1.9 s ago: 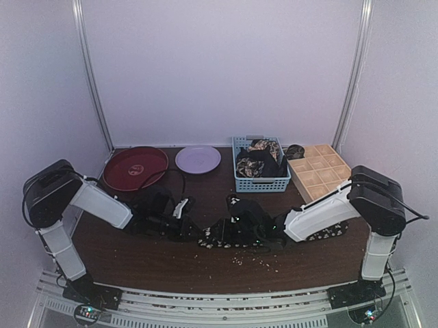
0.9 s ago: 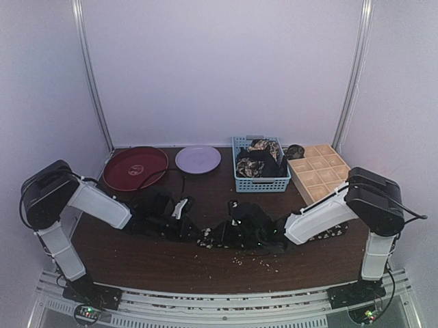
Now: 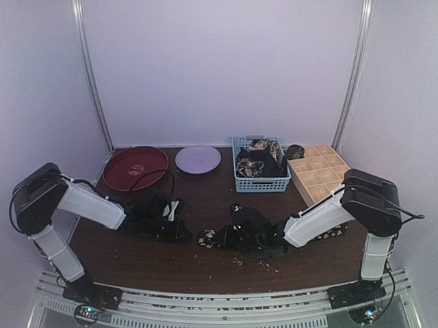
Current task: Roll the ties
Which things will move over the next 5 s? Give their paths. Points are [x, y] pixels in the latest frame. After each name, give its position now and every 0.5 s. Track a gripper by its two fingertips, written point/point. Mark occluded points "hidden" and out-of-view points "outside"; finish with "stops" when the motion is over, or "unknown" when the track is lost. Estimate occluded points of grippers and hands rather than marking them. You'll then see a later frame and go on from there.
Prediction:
black floral tie: [274, 238] [274, 238] [275, 238] [279, 238] [281, 237] stops
robot's left gripper: [191, 237]/[191, 237] [200, 239]/[200, 239] [203, 237]/[203, 237] [213, 233]/[213, 233] [219, 234]/[219, 234] [226, 235]/[227, 235] [234, 238]/[234, 238] [226, 221]/[237, 229] [226, 227]/[232, 242] [226, 233]/[231, 248] [226, 235]/[231, 250]
robot's right gripper: [215, 237]/[220, 238] [217, 237]/[222, 238] [219, 237]/[223, 238] [225, 238]/[229, 239] [235, 235]/[239, 236] [243, 227]/[251, 229] [242, 229]/[249, 232] [240, 233]/[246, 235] [238, 234]/[244, 236] stops

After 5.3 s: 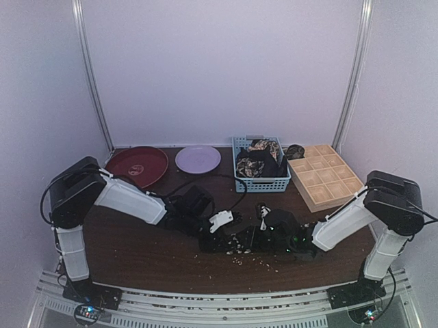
black floral tie: [283, 238] [282, 239] [280, 240] [281, 240] [281, 240] [277, 242] [273, 243] [272, 243] [273, 243] [277, 242] [281, 241]
robot's left gripper: [228, 242]/[230, 250] [227, 241]/[229, 253] [210, 239]/[214, 246] [227, 247]/[227, 247] [229, 253]/[229, 253] [222, 245]/[225, 247] [200, 251]/[201, 252] [199, 258]/[200, 258] [209, 262]/[209, 262] [218, 254]/[219, 254] [224, 256]/[225, 256]
robot's right gripper: [237, 235]/[242, 237] [237, 235]/[242, 237] [234, 242]/[239, 243] [234, 244]/[240, 245] [236, 242]/[242, 243] [231, 250]/[236, 250] [226, 253]/[231, 254] [225, 253]/[230, 254] [228, 253]/[234, 253] [233, 252]/[239, 252] [241, 250]/[246, 250]

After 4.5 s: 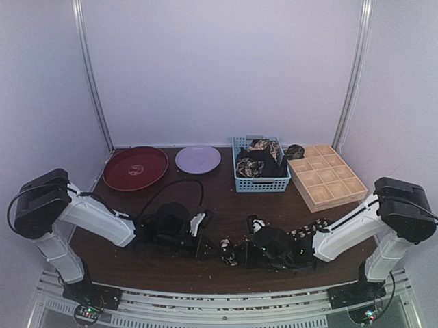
robot's left gripper: [220, 253]/[220, 253] [225, 256]/[226, 256] [234, 251]/[235, 251] [238, 252]/[240, 252] [230, 240]/[240, 249] [229, 242]/[241, 260] [240, 247]/[248, 266] [242, 255]/[245, 265] [241, 258]/[243, 269] [238, 256]/[241, 272] [220, 253]/[228, 271]
robot's right gripper: [233, 251]/[239, 251] [243, 250]/[248, 250] [254, 241]/[261, 242] [252, 240]/[261, 241] [249, 246]/[256, 247] [249, 246]/[255, 247] [249, 247]/[256, 248] [251, 249]/[257, 250] [250, 251]/[256, 253] [248, 254]/[253, 255] [246, 256]/[250, 258]

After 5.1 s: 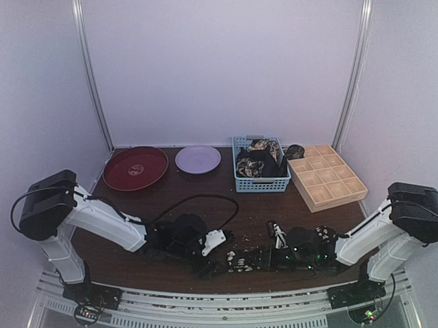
black floral tie: [281, 247] [278, 250] [262, 251] [258, 251] [259, 251] [261, 251] [264, 250] [267, 250] stops
robot's left gripper: [217, 254]/[225, 272] [205, 248]/[213, 255] [188, 248]/[195, 250] [190, 262]/[192, 262] [202, 262]/[202, 262] [209, 260]/[209, 260] [215, 257]/[217, 258] [216, 256]/[219, 257] [221, 253]/[225, 254] [226, 254]/[229, 255] [224, 251]/[229, 253]
robot's right gripper: [245, 257]/[250, 258] [242, 259]/[247, 261] [223, 257]/[228, 259] [221, 259]/[226, 260] [224, 257]/[229, 259] [226, 258]/[232, 258] [231, 259]/[236, 259] [240, 257]/[246, 257] [250, 250]/[256, 251] [241, 255]/[246, 255] [238, 258]/[243, 258]

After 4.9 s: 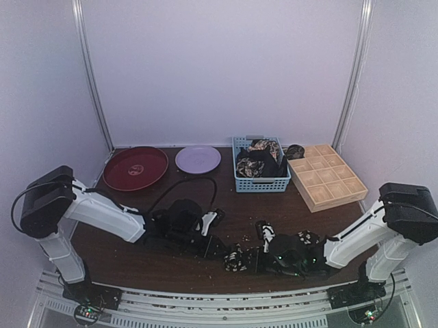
black floral tie: [270, 249] [270, 250] [270, 250] [270, 250] [270, 250] [270, 250] [270, 251] [269, 251] [267, 251] [258, 248] [254, 247]
robot's left gripper: [224, 252]/[229, 254] [226, 252]/[232, 254] [227, 251]/[234, 254] [229, 249]/[240, 254] [224, 243]/[233, 261] [229, 244]/[236, 269] [233, 255]/[237, 274] [234, 258]/[236, 272] [228, 256]/[232, 269] [219, 243]/[226, 257] [198, 245]/[208, 259]
robot's right gripper: [238, 258]/[243, 258] [243, 257]/[248, 257] [251, 249]/[259, 250] [243, 252]/[251, 253] [243, 255]/[250, 256] [242, 255]/[249, 255] [242, 254]/[249, 255] [242, 255]/[248, 256] [240, 256]/[247, 257] [232, 245]/[238, 246] [229, 246]/[236, 248]

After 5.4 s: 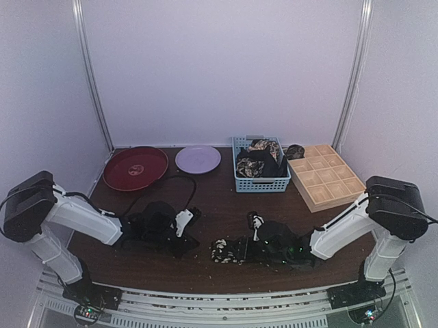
black floral tie: [253, 247] [253, 247] [255, 247] [258, 247] [262, 247] [265, 247] [268, 247] [271, 247] [264, 248] [254, 249] [244, 250]
robot's left gripper: [198, 244]/[199, 245] [210, 253]/[210, 253] [215, 252]/[215, 252] [221, 249]/[221, 249] [230, 246]/[231, 247] [236, 246]/[237, 247] [242, 243]/[243, 245] [253, 245]/[255, 247] [241, 236]/[244, 238] [198, 233]/[201, 235] [202, 247]/[202, 248]
robot's right gripper: [229, 246]/[235, 248] [229, 247]/[236, 248] [233, 247]/[240, 248] [239, 246]/[245, 247] [246, 247]/[252, 247] [254, 247]/[260, 247] [263, 239]/[271, 240] [263, 236]/[273, 238] [262, 245]/[270, 246] [234, 246]/[241, 248] [231, 247]/[237, 249]

